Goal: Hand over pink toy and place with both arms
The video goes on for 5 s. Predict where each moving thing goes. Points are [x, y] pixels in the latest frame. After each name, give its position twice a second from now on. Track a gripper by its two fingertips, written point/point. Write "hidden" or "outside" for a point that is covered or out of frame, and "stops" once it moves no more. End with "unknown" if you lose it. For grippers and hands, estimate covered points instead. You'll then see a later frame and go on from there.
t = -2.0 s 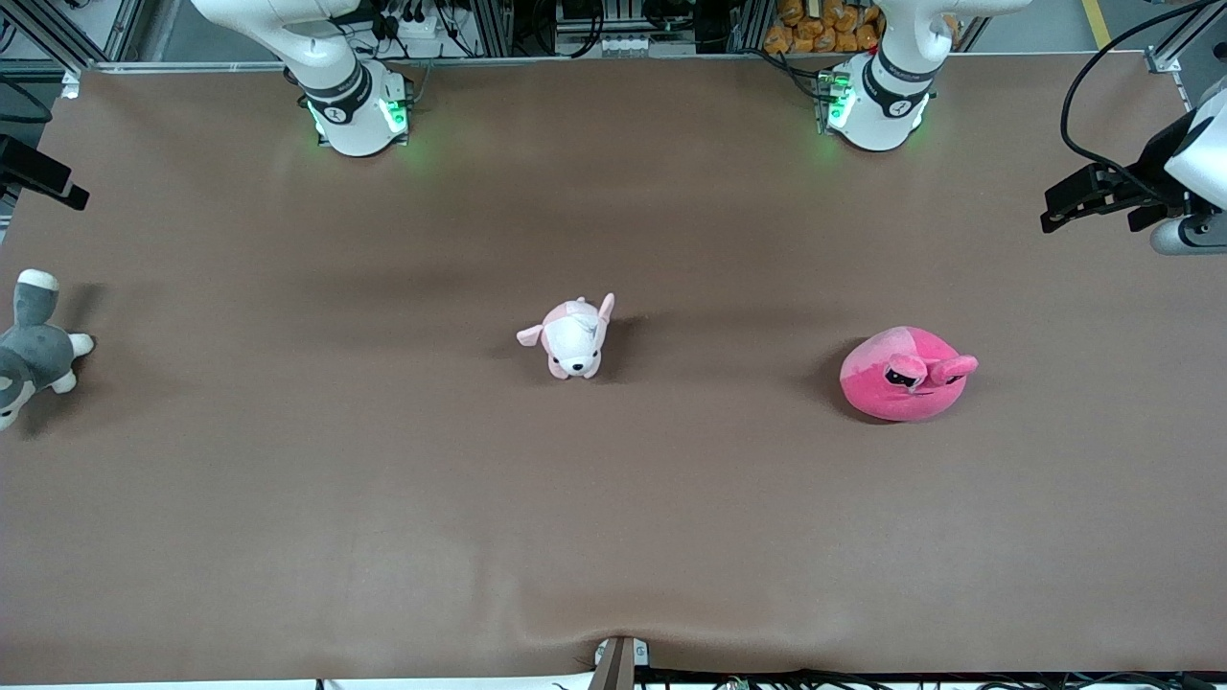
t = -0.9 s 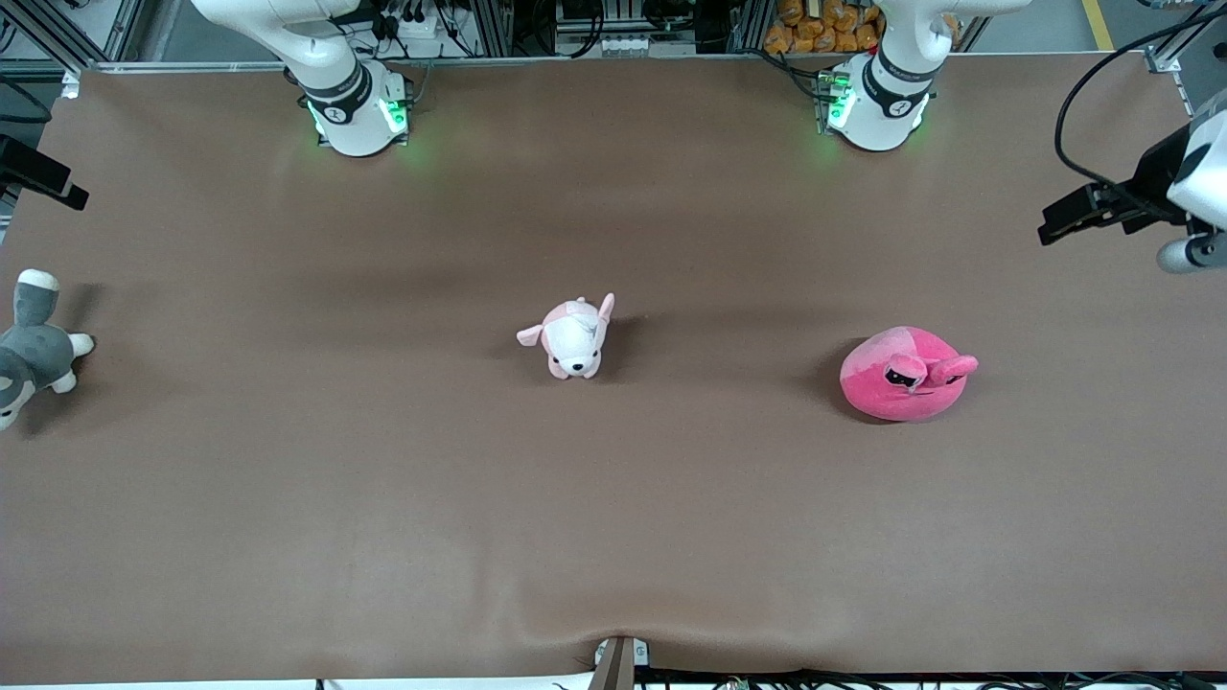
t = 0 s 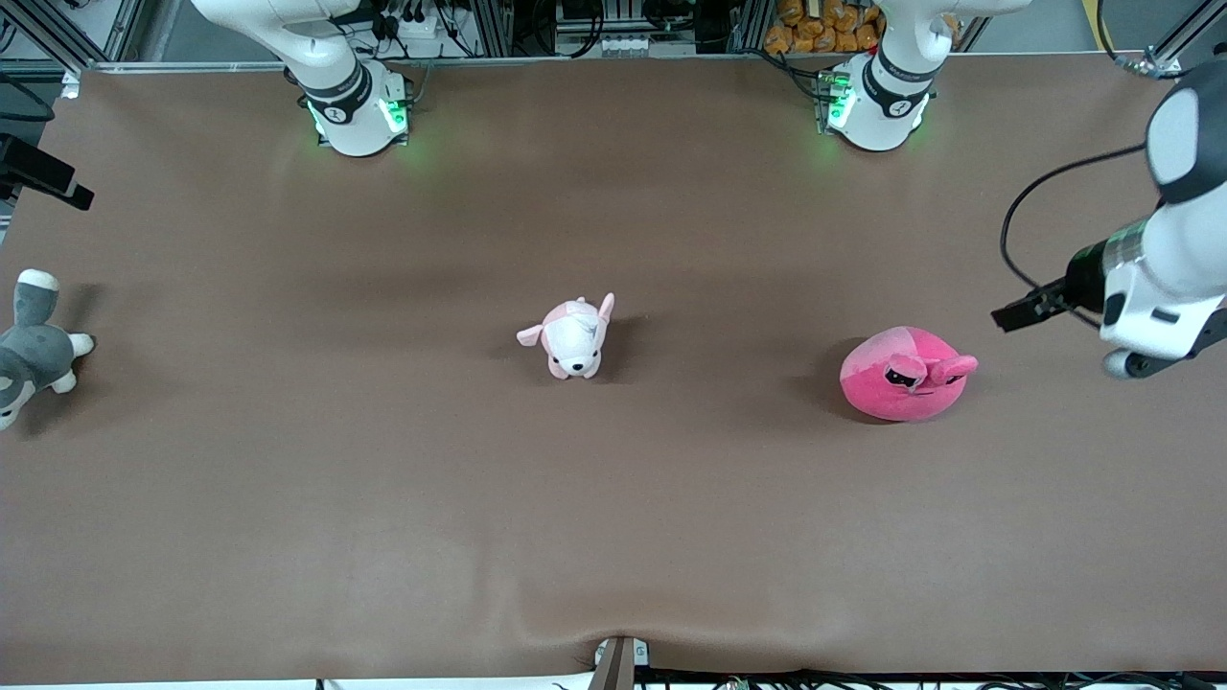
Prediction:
bright pink round plush toy: [905, 374] [905, 374] [905, 374] [905, 374] [905, 374] [908, 374] [910, 377] [842, 344] [743, 293] [643, 258] [553, 242]
robot's left gripper: [1003, 320]/[1063, 288] [969, 378]/[1012, 334] [966, 386]/[997, 338] [956, 395]/[977, 345] [947, 391]/[965, 345] [947, 378]/[952, 365] [955, 374]/[957, 367] [880, 328]/[883, 320] [758, 275]/[760, 267] [658, 218]/[659, 209] [555, 214]/[555, 204]
robot's right gripper: [12, 192]/[88, 202] [11, 192]/[86, 202] [7, 191]/[82, 202] [5, 191]/[80, 202] [8, 193]/[82, 204] [8, 193]/[83, 204] [10, 194]/[84, 206] [41, 239]/[114, 252] [142, 249]/[191, 281] [271, 236]/[304, 289] [416, 242]/[436, 306]

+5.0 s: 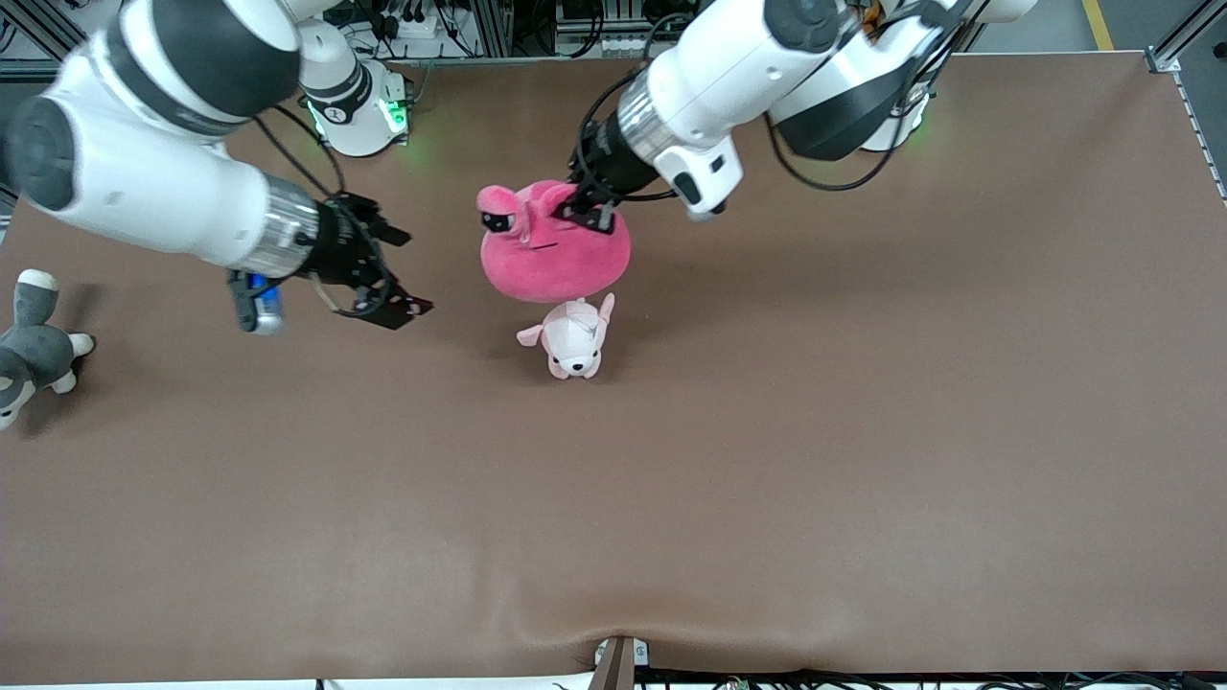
bright pink round plush toy: [554, 241] [538, 251] [522, 261] [489, 279] [330, 336] [280, 381] [273, 390] stops
robot's left gripper: [561, 211]/[561, 202] [525, 233]/[525, 224] [527, 237]/[527, 228] [522, 241]/[522, 232] [530, 265]/[525, 211] [616, 343]/[603, 279] [750, 420]/[740, 354] [853, 440]/[853, 374] [910, 428]/[923, 366] [973, 394]/[1003, 340] [1024, 359]/[1069, 315]
robot's right gripper: [408, 243]/[429, 307] [463, 203]/[481, 270] [470, 230]/[476, 255] [436, 272]/[437, 281] [266, 319]/[267, 328] [220, 371]/[221, 378] [202, 368]/[209, 397] [103, 317]/[141, 363] [67, 251]/[141, 271] [45, 238]/[118, 248] [14, 204]/[98, 206]

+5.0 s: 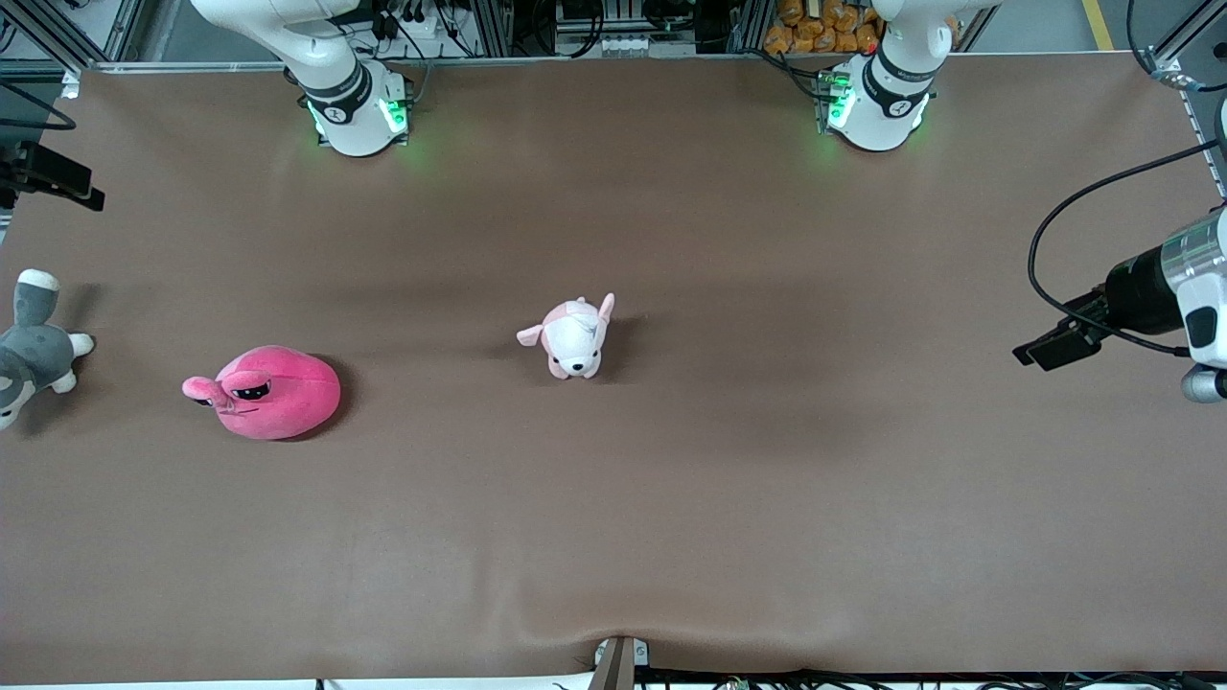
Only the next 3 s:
robot's left gripper: [1025, 357]/[1071, 314] [1035, 326]/[1094, 294] [1066, 275]/[1141, 262] [1056, 220]/[1143, 225] [1054, 211]/[1141, 215] [1048, 206]/[1133, 208] [1054, 215]/[1140, 217]

